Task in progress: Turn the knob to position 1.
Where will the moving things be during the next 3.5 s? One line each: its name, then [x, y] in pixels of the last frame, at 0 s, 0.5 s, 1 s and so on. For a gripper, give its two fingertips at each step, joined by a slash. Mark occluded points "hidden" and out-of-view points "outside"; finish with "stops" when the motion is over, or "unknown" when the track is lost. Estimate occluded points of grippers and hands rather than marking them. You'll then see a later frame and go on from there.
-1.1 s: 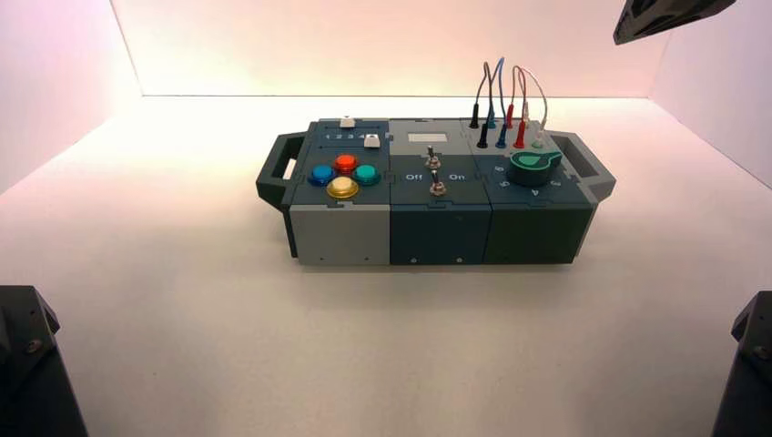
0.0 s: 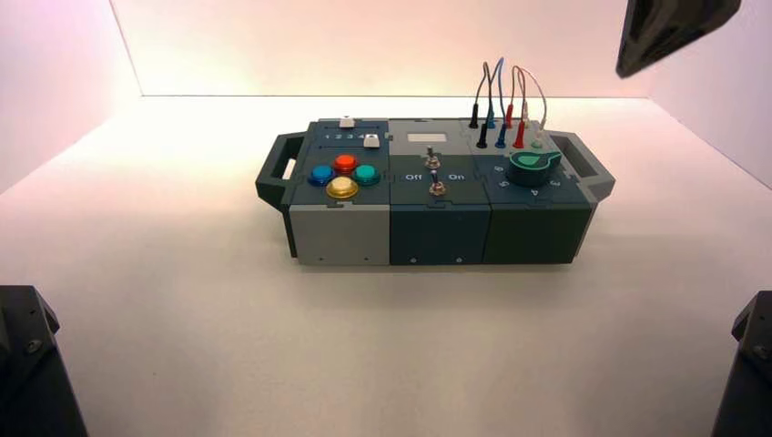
robot's left gripper: outside [165, 45]/[165, 45] [187, 59]/[187, 59] stops
robot's right gripper: [636, 63]/[636, 63] [621, 122]/[621, 122] [598, 156]/[599, 156] [580, 165]/[581, 165] [566, 157]/[566, 157] [552, 151]/[552, 151] [542, 144]/[543, 144] [530, 146]/[531, 146]

